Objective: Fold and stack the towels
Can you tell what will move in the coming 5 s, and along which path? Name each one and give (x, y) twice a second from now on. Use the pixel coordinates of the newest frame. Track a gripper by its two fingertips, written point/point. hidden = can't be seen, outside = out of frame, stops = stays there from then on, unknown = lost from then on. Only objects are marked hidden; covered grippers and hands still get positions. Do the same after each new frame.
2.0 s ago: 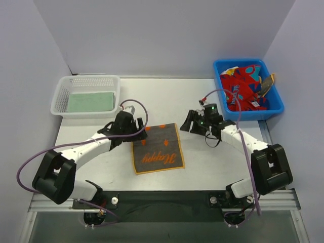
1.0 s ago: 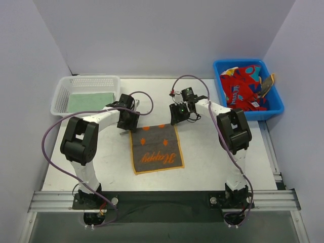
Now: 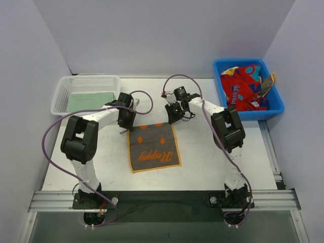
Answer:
grey and orange towel: (154, 147) (154, 147) (154, 147) (153, 147) (153, 148) (154, 148) (160, 139) (161, 140) (161, 144) (160, 149) (160, 149)
robot's left gripper: (128, 129)/(132, 129) (127, 128)/(134, 129) (123, 127)/(131, 128) (127, 127)/(133, 128) (131, 125)/(134, 126) (133, 125)/(133, 125) (137, 116)/(137, 116) (137, 118)/(137, 118) (137, 134)/(137, 134) (136, 150)/(136, 150) (136, 151)/(136, 151)
robot's right gripper: (169, 122)/(169, 122) (171, 122)/(171, 122) (173, 124)/(173, 124) (173, 125)/(173, 125) (174, 126)/(174, 126) (176, 126)/(176, 126) (181, 114)/(181, 114) (183, 115)/(183, 115) (184, 129)/(184, 129) (183, 145)/(183, 145) (182, 151)/(182, 151)

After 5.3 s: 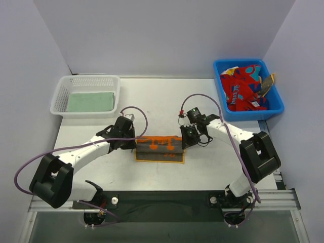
robot's left gripper: (136, 146)/(136, 146) (134, 147)/(134, 147) (128, 148)/(140, 146) (136, 150)/(144, 149) (135, 165)/(141, 165) (128, 157)/(139, 155) (131, 155)/(139, 153) (133, 156)/(139, 154) (136, 155)/(136, 155) (138, 147)/(139, 147) (136, 157)/(137, 156)
robot's right gripper: (183, 148)/(183, 148) (181, 149)/(181, 149) (179, 152)/(183, 151) (176, 149)/(177, 149) (181, 162)/(181, 162) (178, 154)/(185, 152) (181, 153)/(185, 154) (179, 154)/(182, 155) (181, 154)/(181, 154) (182, 151)/(182, 151) (183, 151)/(183, 151)

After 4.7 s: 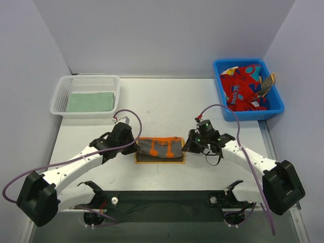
robot's left gripper: (138, 148)/(139, 148) (135, 162)/(137, 161) (132, 150)/(141, 146) (142, 147)/(145, 146) (145, 144)/(146, 143) (143, 138)/(148, 134) (137, 154)/(139, 153) (143, 156)/(145, 155) (124, 142)/(133, 136) (99, 146)/(113, 138) (99, 146)/(114, 139)
robot's right gripper: (182, 150)/(182, 150) (183, 155)/(183, 155) (174, 139)/(183, 141) (161, 141)/(168, 143) (178, 130)/(183, 134) (178, 124)/(184, 127) (174, 151)/(177, 154) (185, 142)/(188, 145) (164, 145)/(171, 142) (139, 165)/(146, 157) (139, 162)/(140, 160)

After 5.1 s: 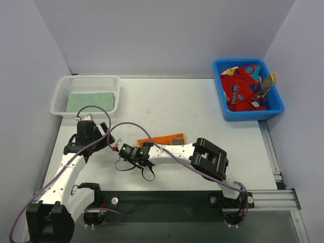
grey and orange towel: (162, 148) (171, 146) (169, 147) (167, 148) (166, 148) (155, 139) (135, 119) (111, 98) (103, 94) (100, 96) (97, 98)
robot's left gripper: (99, 146)/(114, 139) (115, 156)/(127, 146) (137, 155)/(148, 146) (144, 153)/(153, 142) (145, 151)/(145, 150) (141, 141)/(142, 141) (121, 108)/(121, 108) (93, 89)/(94, 89) (83, 87)/(83, 87) (79, 90)/(79, 90) (75, 95)/(75, 95)
robot's right gripper: (140, 160)/(140, 160) (152, 158)/(152, 158) (149, 156)/(149, 156) (148, 155)/(148, 154) (148, 155)/(149, 154) (151, 151)/(163, 142) (175, 143)/(191, 136) (177, 148)/(192, 141) (172, 145)/(187, 138) stops

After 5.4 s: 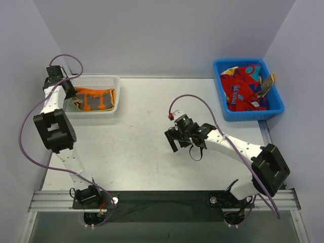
red and blue patterned towel: (241, 92) (241, 92) (241, 92) (241, 92) (241, 92) (241, 92) (241, 92) (241, 92) (241, 92) (241, 92) (225, 71)
robot's left gripper: (73, 95)/(73, 95) (67, 97)/(74, 94) (70, 94)/(82, 91) (105, 91)/(107, 91) (110, 95)/(113, 94) (112, 93)/(114, 93) (111, 94)/(116, 93) (90, 76)/(108, 73) (120, 137)/(135, 140) (121, 135)/(136, 139) (120, 134)/(135, 138)
robot's right gripper: (173, 146)/(187, 138) (173, 146)/(186, 138) (172, 147)/(186, 139) (173, 149)/(187, 141) (174, 150)/(188, 141) (174, 149)/(188, 141) (175, 147)/(189, 139) (205, 99)/(223, 99) (236, 89)/(250, 94) (242, 90)/(243, 90) (234, 41)/(234, 41)

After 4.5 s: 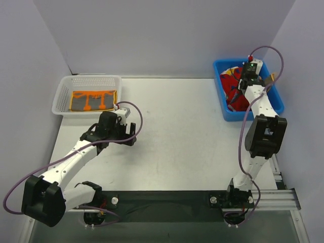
red and blue patterned towel: (240, 92) (224, 69) (183, 83) (170, 139) (170, 153) (171, 152) (171, 153) (170, 153) (169, 154) (165, 160) (164, 161)
robot's left gripper: (121, 135)/(136, 139) (120, 134)/(135, 138) (118, 133)/(134, 136) (108, 126)/(126, 128) (127, 133)/(142, 133) (148, 118)/(160, 120) (150, 121)/(159, 123) (156, 123)/(158, 123) (153, 128)/(153, 128) (145, 135)/(145, 135) (142, 141)/(142, 141)
robot's right gripper: (243, 88)/(243, 88) (232, 38)/(233, 38) (183, 51)/(183, 51) (158, 161)/(161, 155) (190, 137)/(202, 135) (194, 137)/(205, 138) (193, 138)/(204, 139) (191, 139)/(203, 140) (189, 139)/(190, 139) (170, 152)/(172, 151) (181, 139)/(187, 139)

